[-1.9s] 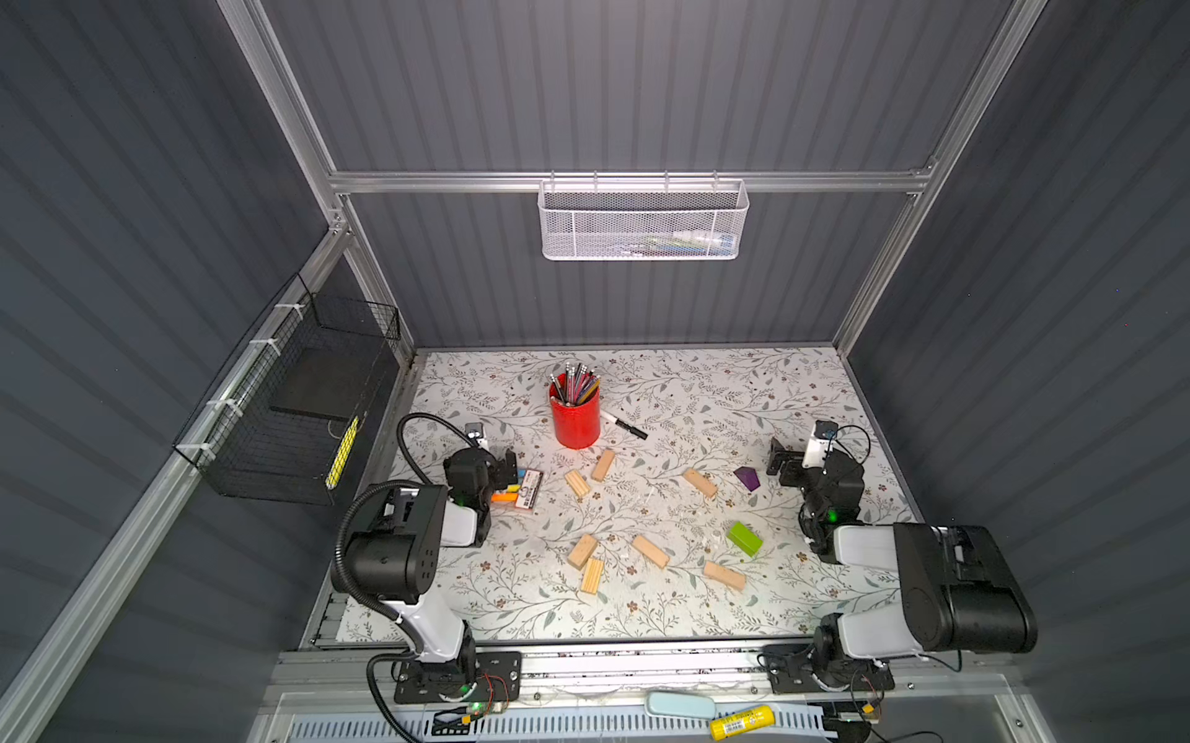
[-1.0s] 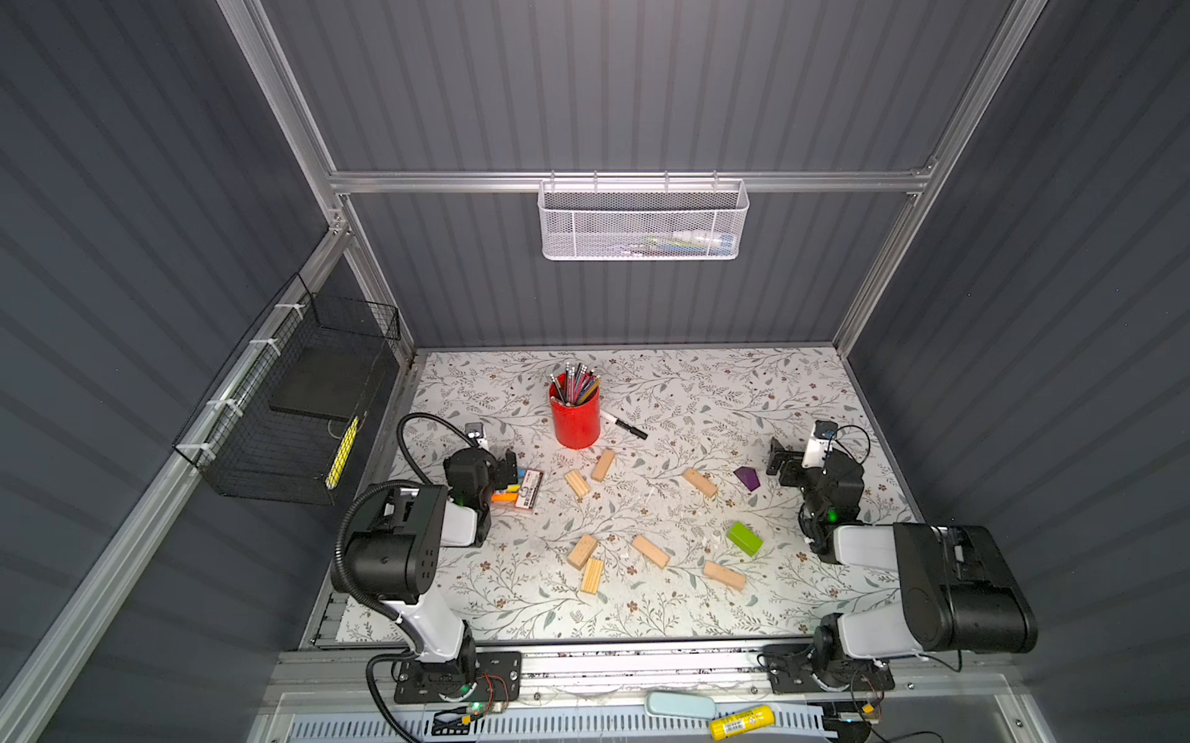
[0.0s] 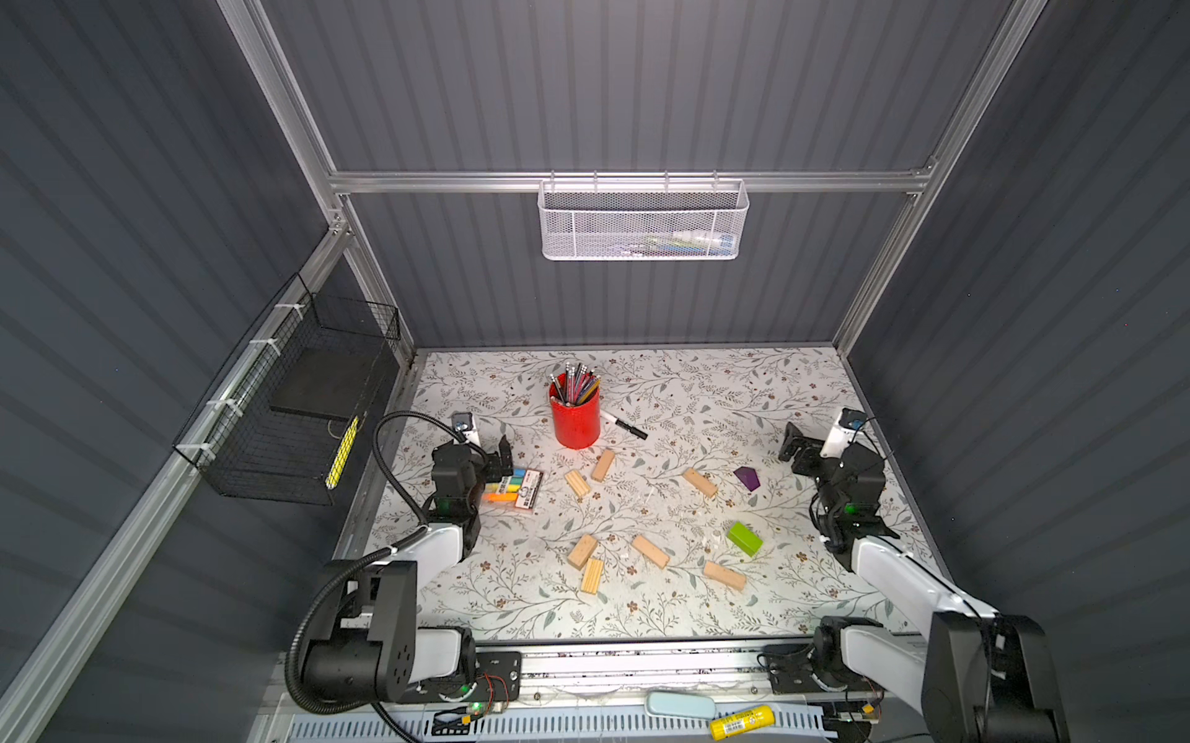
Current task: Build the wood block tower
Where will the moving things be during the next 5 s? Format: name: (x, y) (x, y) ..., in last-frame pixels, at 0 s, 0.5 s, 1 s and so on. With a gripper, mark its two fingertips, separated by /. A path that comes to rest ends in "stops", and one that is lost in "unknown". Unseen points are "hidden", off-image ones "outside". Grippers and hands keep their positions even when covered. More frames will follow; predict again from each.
robot's left gripper: (458, 441)/(504, 438) (461, 441)/(504, 428) (500, 462)/(541, 452) (571, 472)/(606, 475) (593, 467)/(620, 472) (598, 465)/(618, 469) (604, 467)/(614, 468) (625, 482)/(636, 482) (627, 491)/(641, 491) stops
robot's right gripper: (788, 425)/(834, 435) (786, 431)/(824, 451) (730, 446)/(770, 458) (688, 477)/(727, 484) stops

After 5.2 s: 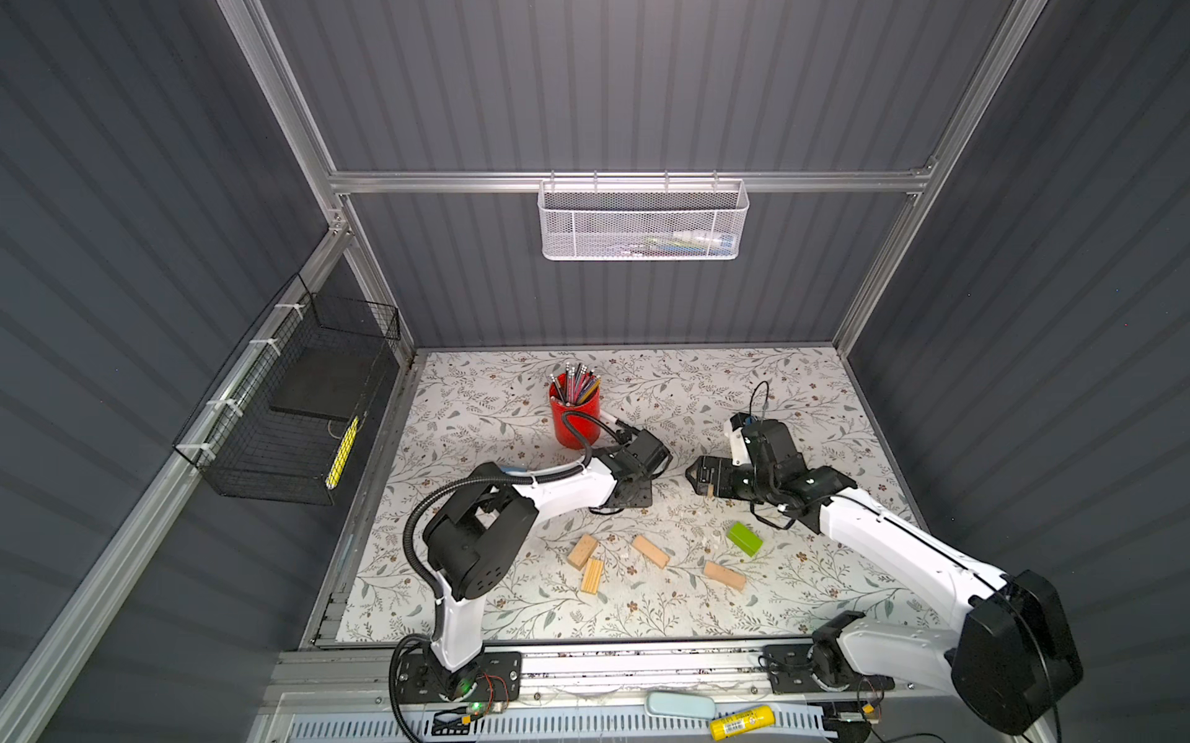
wood block: (701, 483) (701, 483) (701, 483) (699, 485) (695, 487) (695, 487) (689, 486) (675, 486) (659, 488) (643, 490) (643, 490)
robot's left gripper: (620, 494)/(641, 494) (604, 486)/(631, 488) (597, 483)/(628, 484) (594, 484)/(626, 486) (594, 485)/(626, 486) (596, 482)/(629, 483) (596, 481)/(629, 482) (589, 484)/(622, 484) stops
robot's right gripper: (687, 473)/(726, 478) (680, 475)/(720, 478) (677, 477)/(710, 478) (674, 483)/(705, 484) (677, 484)/(701, 487) (688, 480)/(702, 484) (688, 483)/(694, 484) (671, 490)/(676, 491) (653, 491)/(658, 492) stops

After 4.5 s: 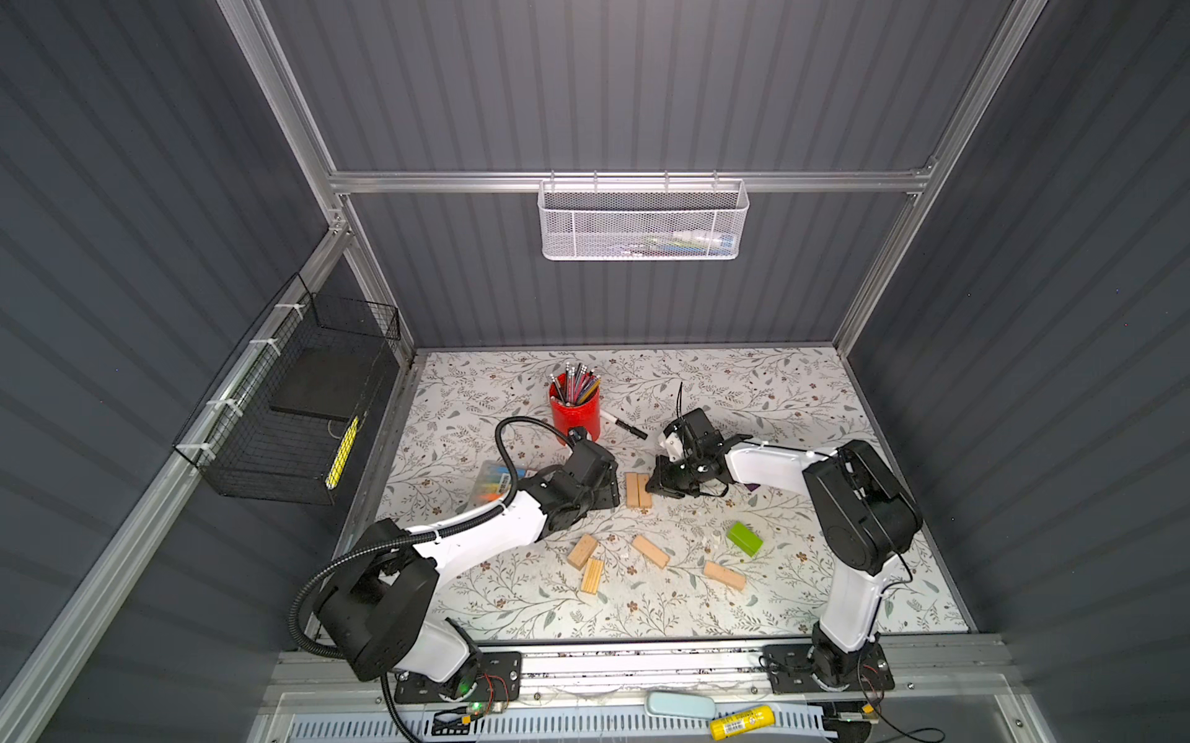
robot's left gripper: (582, 485)/(614, 482) (583, 485)/(615, 482) (585, 487)/(617, 483) (585, 488)/(617, 485) (585, 488)/(617, 485) (585, 488)/(618, 485) (585, 488)/(619, 485) (586, 488)/(619, 486) (588, 486)/(621, 483) (600, 505)/(630, 498) (621, 551)/(653, 539)
robot's right gripper: (645, 490)/(649, 491) (646, 486)/(649, 487) (649, 492)/(655, 494) (646, 510)/(651, 511) (646, 512)/(651, 513) (645, 498)/(657, 501) (643, 492)/(653, 495) (642, 493)/(650, 496) (641, 490)/(650, 492) (659, 484)/(678, 488) (691, 507)/(722, 514)

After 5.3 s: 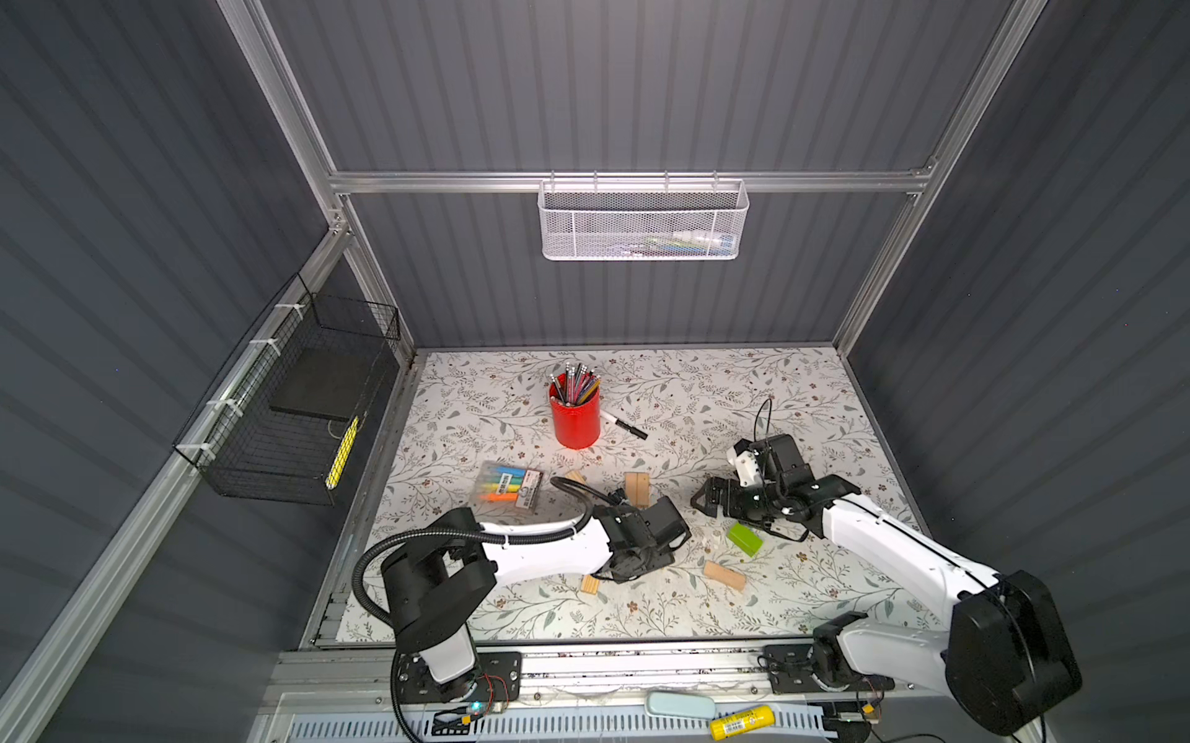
robot's left gripper: (632, 564)/(662, 551) (647, 557)/(670, 548) (645, 554)/(660, 550) (644, 544)/(656, 543) (632, 504)/(644, 505) (616, 482)/(627, 483) (628, 482)/(638, 483) stops

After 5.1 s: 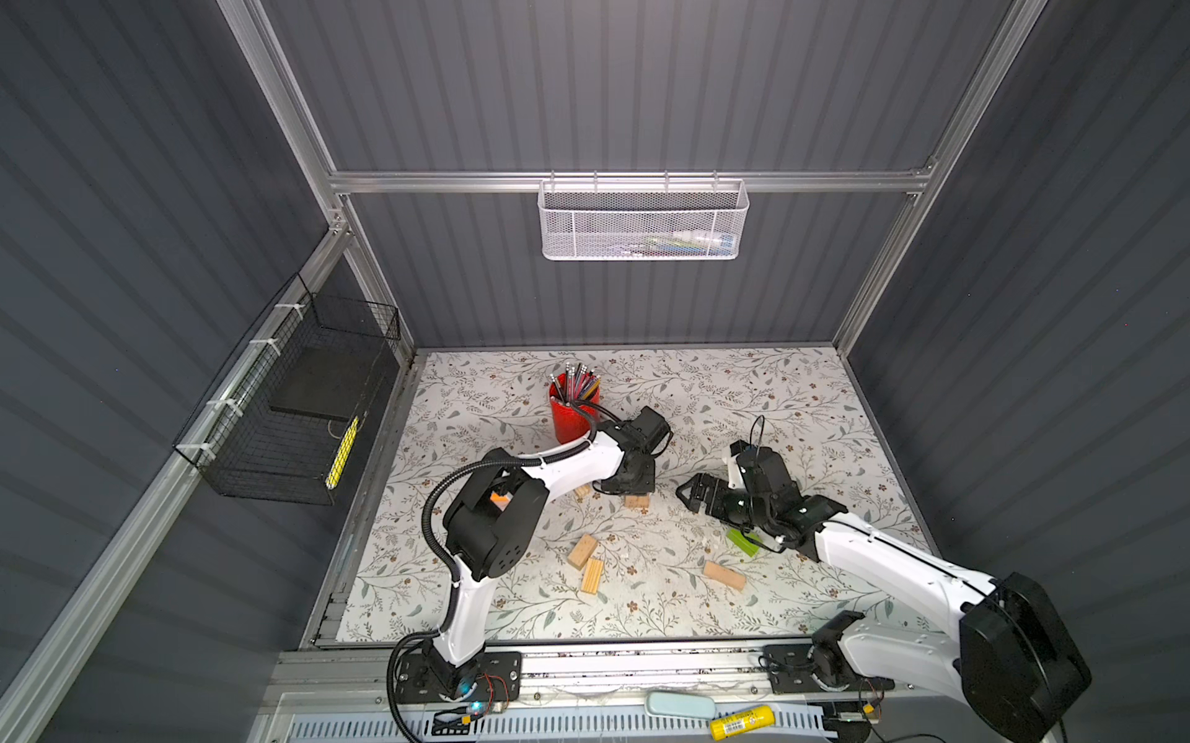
wood block: (725, 576) (725, 576) (725, 576) (725, 576) (725, 576) (724, 579) (721, 584) (719, 589) (717, 590) (707, 575) (682, 526)
robot's left gripper: (628, 488)/(640, 488) (627, 488)/(640, 488) (622, 487)/(642, 488) (611, 473)/(646, 474) (598, 499)/(645, 502) (588, 506)/(635, 505) (585, 506)/(632, 504) (582, 505)/(629, 503) (581, 505)/(628, 503) (579, 507)/(626, 504) (569, 494)/(615, 491)
robot's right gripper: (677, 492)/(712, 507) (677, 492)/(712, 507) (679, 492)/(715, 507) (692, 503)/(731, 514) (687, 540)/(730, 547) (685, 566)/(730, 567) (682, 596)/(722, 592) (692, 587)/(723, 583) (701, 591)/(720, 586) (698, 577)/(710, 574) (670, 521)/(682, 522)

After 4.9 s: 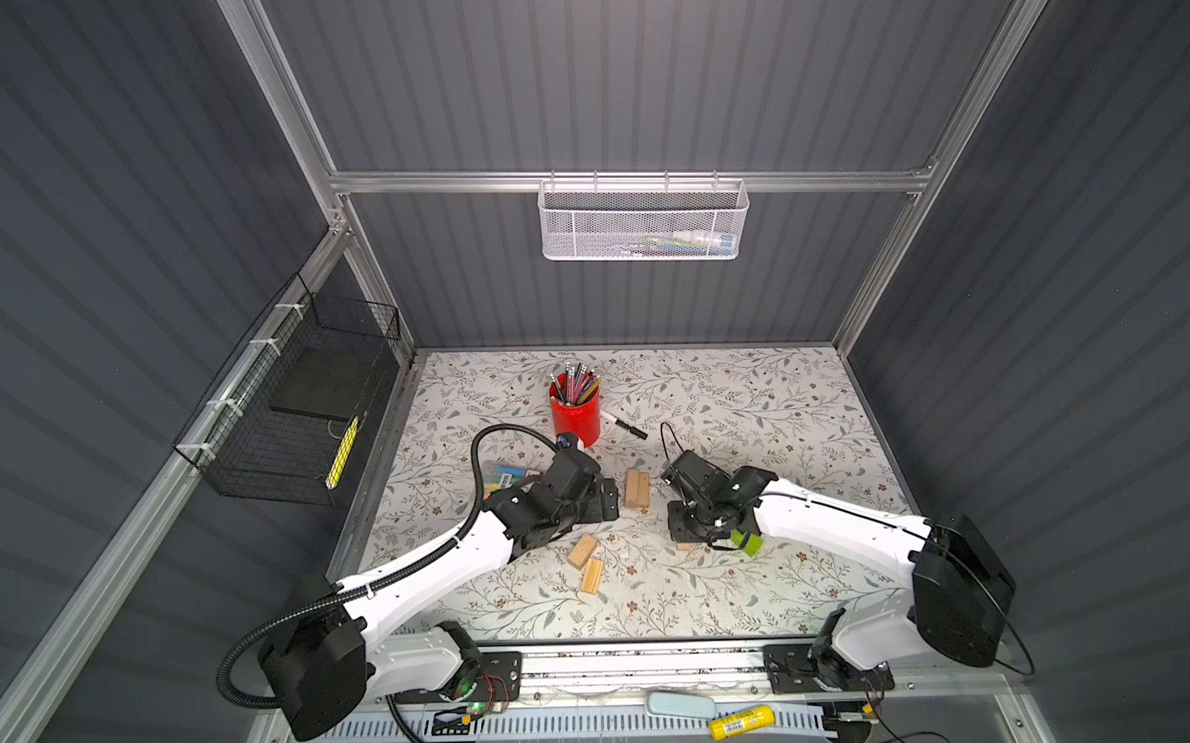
wood block: (686, 533) (664, 498) (651, 490) stops
robot's left gripper: (571, 496)/(616, 493) (561, 486)/(606, 481) stops
robot's right gripper: (674, 530)/(687, 530) (654, 497)/(666, 498) (643, 486)/(654, 488) stops

